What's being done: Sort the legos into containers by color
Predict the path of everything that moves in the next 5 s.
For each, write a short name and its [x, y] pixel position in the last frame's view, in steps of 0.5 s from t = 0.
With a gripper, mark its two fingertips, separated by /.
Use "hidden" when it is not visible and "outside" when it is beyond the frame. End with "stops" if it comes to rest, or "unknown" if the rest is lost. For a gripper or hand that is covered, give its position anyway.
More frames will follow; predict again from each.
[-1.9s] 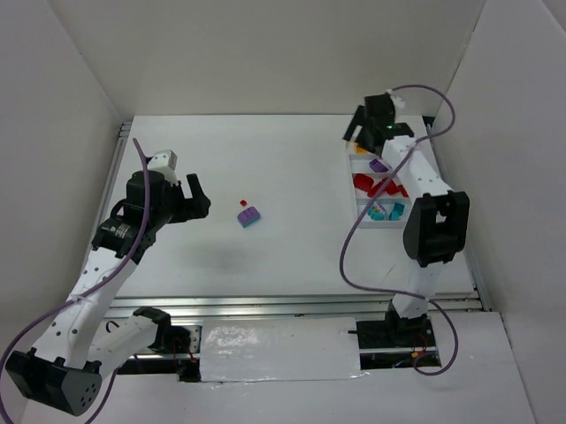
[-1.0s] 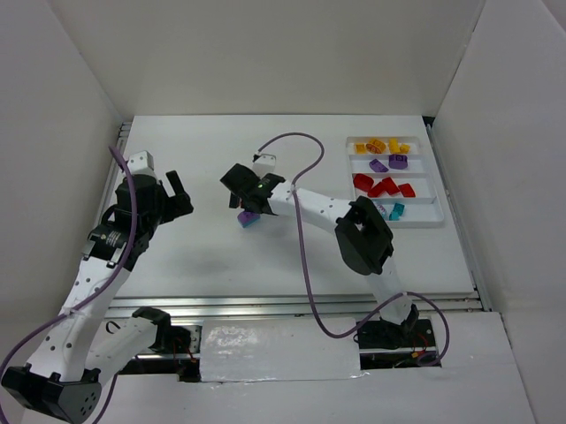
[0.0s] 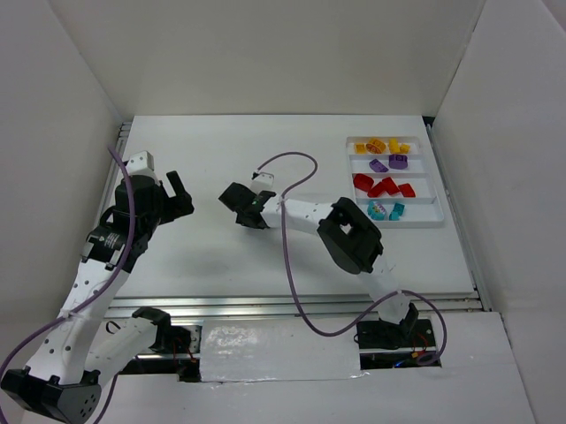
purple curved brick: hidden [273, 204] [282, 231] [283, 233] [288, 233] [287, 237] [287, 238] [314, 206] [398, 165] [420, 150] [416, 152]
teal rectangular brick: hidden [266, 208] [274, 238] [275, 240] [280, 238] [279, 242] [278, 243] [265, 231] [238, 227] [233, 224] [234, 225]
robot's left gripper: [157, 206]/[189, 196] [189, 199]/[217, 198] [254, 215]/[261, 229] [272, 230]/[272, 243] [279, 226]/[280, 234] [278, 233]/[279, 241] [277, 234]/[278, 244] [262, 222]/[268, 230] [231, 219]/[242, 224] [226, 216]/[237, 222] [226, 217]/[238, 222]
robot's right gripper: [247, 217]/[259, 220] [264, 218]/[274, 215] [279, 247]/[280, 236] [280, 251]/[279, 239] [280, 259]/[279, 234] [286, 251]/[287, 231] [284, 244]/[285, 233] [309, 207]/[314, 202] [403, 160]/[410, 168] [428, 143]/[434, 152] [419, 142]/[426, 149]

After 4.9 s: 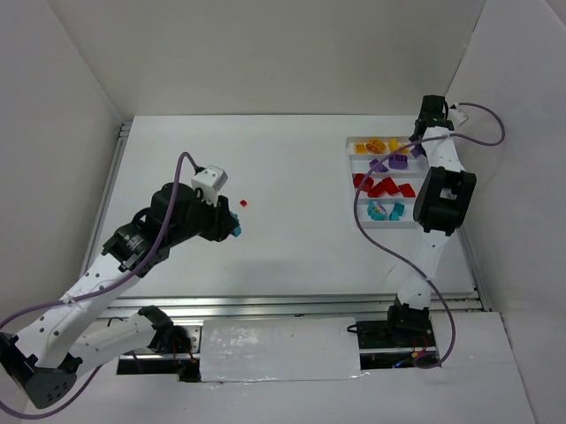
purple curved brick: [417, 151] [408, 156] [402, 160] [408, 166] [411, 168] hidden [411, 168] stops
teal rectangular brick: [233, 224] [234, 225] [234, 225] [234, 225] [234, 225] [241, 222] [260, 221] [264, 220] [275, 191] hidden hidden
robot's left gripper: [226, 217]/[238, 222] [227, 218]/[239, 224] [227, 218]/[239, 223] [227, 218]/[239, 224] [227, 218]/[239, 223] [235, 214]/[245, 219] [256, 210]/[259, 218] [259, 213]/[261, 222] [223, 187]/[248, 193] [187, 210]/[219, 211] [188, 210]/[220, 212]
robot's right gripper: [421, 145]/[428, 152] [410, 150]/[417, 157] [402, 155]/[408, 162] [408, 160]/[415, 167] [410, 147]/[424, 161] [338, 146]/[354, 157] [278, 231]/[280, 212] [262, 240]/[259, 224] [281, 194]/[287, 192] [407, 197]/[414, 206] [412, 208]/[419, 216]

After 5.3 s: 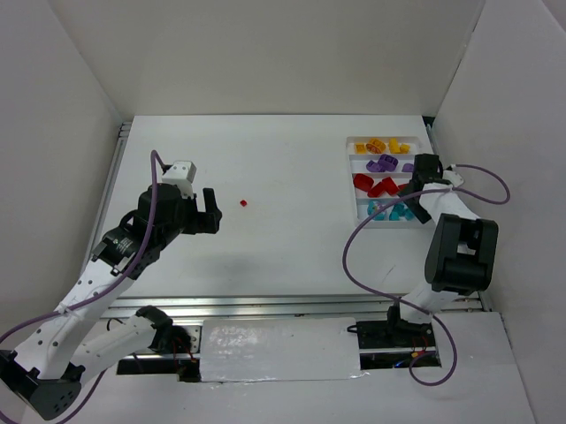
robot's left gripper: [188, 210]/[221, 213] [157, 213]/[191, 206] [157, 212]/[192, 205] [160, 211]/[194, 205] [160, 211]/[195, 205] [162, 212]/[196, 206] [166, 212]/[201, 208] stops
robot's right gripper: [408, 200]/[423, 218] [291, 172]/[320, 176] [229, 209]/[250, 193] [236, 205]/[248, 195] [239, 201]/[248, 194] [238, 207]/[247, 200] [241, 204]/[245, 202] [282, 175]/[286, 174] [391, 177]/[395, 179] [394, 175]/[398, 178] [389, 174]/[403, 184]

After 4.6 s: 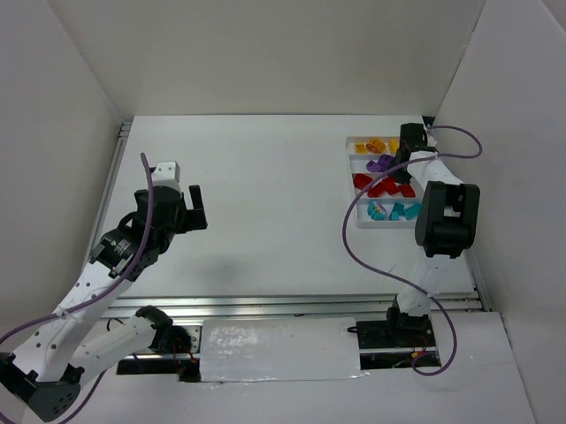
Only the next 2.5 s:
robot's left gripper: [168, 212]/[202, 209] [168, 211]/[203, 208] [160, 210]/[195, 204] [127, 198]/[162, 183] [89, 225]/[125, 206] [95, 226]/[130, 208]
robot's right gripper: [394, 177]/[398, 179] [389, 174]/[403, 184] [373, 150]/[401, 165] [408, 187]/[439, 198] [437, 234]/[472, 241] [440, 238]/[475, 243]

